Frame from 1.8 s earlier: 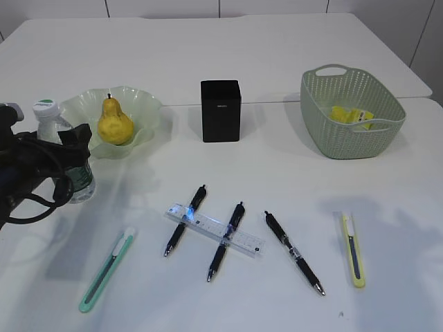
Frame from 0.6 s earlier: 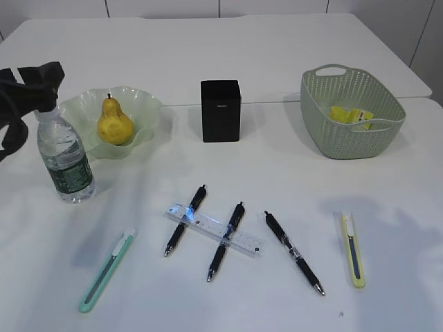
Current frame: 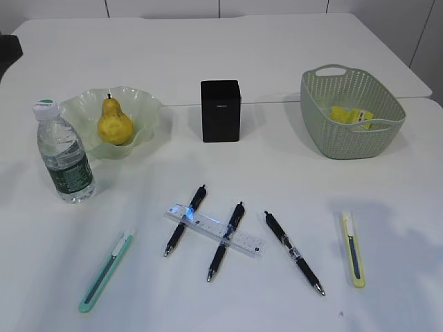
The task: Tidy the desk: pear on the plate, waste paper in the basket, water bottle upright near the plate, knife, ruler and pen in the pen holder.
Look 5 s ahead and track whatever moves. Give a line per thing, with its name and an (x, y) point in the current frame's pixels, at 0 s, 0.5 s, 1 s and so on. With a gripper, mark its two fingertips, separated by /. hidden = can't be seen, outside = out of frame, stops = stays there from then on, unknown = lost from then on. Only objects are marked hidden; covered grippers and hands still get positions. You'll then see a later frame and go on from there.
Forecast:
robot's left gripper: outside/(12, 42) outside outside outside stops
robot's right gripper: outside outside (417, 211)/outside (384, 224)/(424, 238) (344, 193)/(381, 199) (345, 208)/(381, 213) (332, 222)/(367, 225) (331, 235)/(366, 238) (331, 234)/(366, 237) (335, 234)/(370, 236) (336, 242)/(371, 244)

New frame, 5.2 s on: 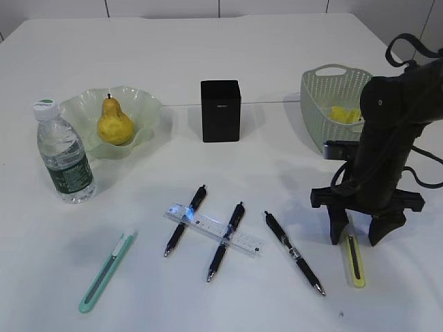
yellow utility knife: (353, 250) (355, 250) (358, 236) (330, 175) (295, 107) (266, 48) (240, 28) (228, 38) (224, 51) (221, 60) (220, 63)
robot's right gripper: (336, 242)/(371, 244) (343, 243)/(365, 244) (352, 243)/(362, 243) (323, 167)/(332, 167) (273, 90)/(281, 90) (261, 20)/(269, 20) (234, 32)/(241, 30) (227, 39)/(233, 36) (224, 50)/(230, 48) (221, 60)/(228, 58) (220, 63)/(228, 60)

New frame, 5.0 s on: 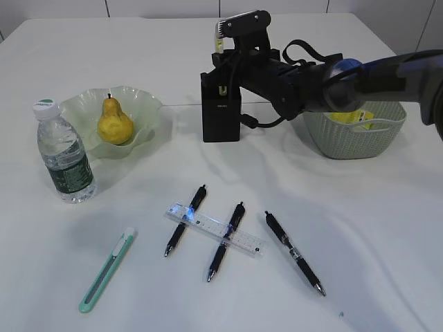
yellow utility knife: (221, 61) (215, 94) (214, 103) stops
robot's left gripper: outside outside outside outside (37, 179)/(67, 192) (85, 211)/(111, 221) (100, 242)/(126, 248) (105, 241)/(130, 247) (105, 240)/(131, 246) (106, 249)/(131, 255) (107, 254)/(132, 260)
robot's right gripper: (220, 62)/(228, 59) (217, 70)/(232, 66) (224, 52)/(241, 47) (260, 33)/(280, 29) (300, 50)/(323, 44) (302, 65)/(324, 58) (296, 72)/(317, 64) (295, 66)/(316, 59) (329, 27)/(353, 19) (409, 73)/(435, 62) (420, 85)/outside

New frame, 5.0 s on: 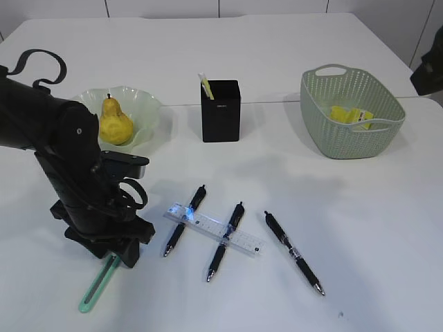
green utility knife: (107, 270) (104, 270) (115, 244) (143, 173) (175, 95) (195, 50) (205, 32) (213, 40) (217, 66) (217, 75) (217, 83)
robot's left gripper: (107, 254)/(132, 260) (113, 255)/(121, 257) (118, 246)/(124, 247) (150, 163)/(156, 164) (180, 71)/(186, 72) (195, 36)/(201, 36) (203, 16)/(208, 16) (212, 26)/(217, 26) (215, 53)/(221, 53) (216, 64)/(221, 65) (216, 71)/(222, 71)
robot's right gripper: (420, 85)/outside (422, 84)/outside (423, 83)/outside (424, 79)/outside (417, 64)/(442, 52) (408, 42)/(434, 31) (405, 32)/(431, 21) (404, 29)/(430, 18) stops

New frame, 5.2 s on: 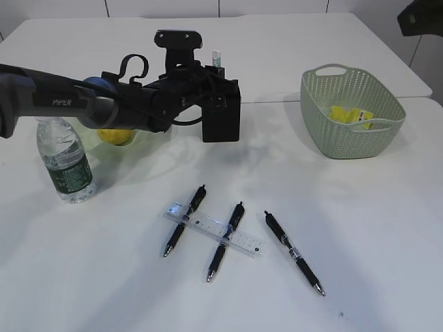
green utility knife: (217, 86) hidden (219, 105) (219, 105) (219, 105) (219, 105) (219, 105) (219, 105) hidden hidden hidden
robot's left gripper: (216, 73)/(222, 73) (210, 74)/(226, 74) (183, 30)/(201, 35) (113, 18)/(135, 22) outside outside stops
robot's right gripper: (405, 26)/(432, 15) (406, 26)/(432, 15) (405, 29)/(431, 18) (350, 56)/(374, 44) (286, 99)/(305, 88) (235, 145)/(249, 134) (208, 203)/(226, 186) (205, 214)/(223, 195) (196, 227)/(212, 205) (199, 231)/(215, 209) (200, 230)/(215, 209)

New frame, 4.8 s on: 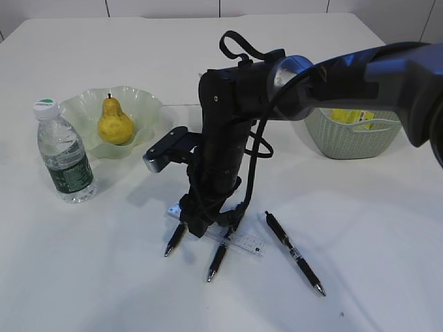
clear plastic ruler: (215, 230) (215, 229) (216, 228) (214, 220) (200, 191) (190, 160) (193, 126) (202, 81) (222, 40) (218, 35) (218, 37)
robot's right gripper: (200, 230)/(215, 209) (202, 237)/(217, 215) (208, 232)/(216, 219) (207, 227)/(215, 215) (189, 194)/(199, 183) (181, 153)/(193, 144) (179, 122)/(194, 115) (197, 80)/(210, 74) (217, 41)/(231, 35) (214, 35)/(227, 30) (216, 37)/(229, 33)

